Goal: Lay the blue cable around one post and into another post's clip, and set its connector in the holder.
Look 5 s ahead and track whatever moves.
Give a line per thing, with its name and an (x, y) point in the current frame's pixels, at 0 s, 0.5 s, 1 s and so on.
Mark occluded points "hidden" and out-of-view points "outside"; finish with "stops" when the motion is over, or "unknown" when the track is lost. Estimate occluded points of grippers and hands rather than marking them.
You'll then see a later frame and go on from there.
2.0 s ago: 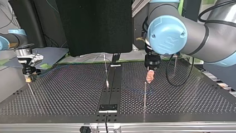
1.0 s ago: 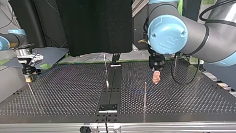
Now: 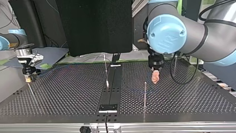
robot's left gripper: (155, 70) (153, 66) (141, 60) (134, 52) (135, 44) (136, 38) (137, 31) (140, 24) (140, 22) (139, 26) (138, 30)

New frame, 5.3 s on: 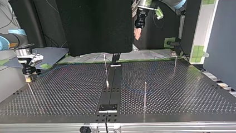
robot's left gripper: (138, 33) (139, 36) stops

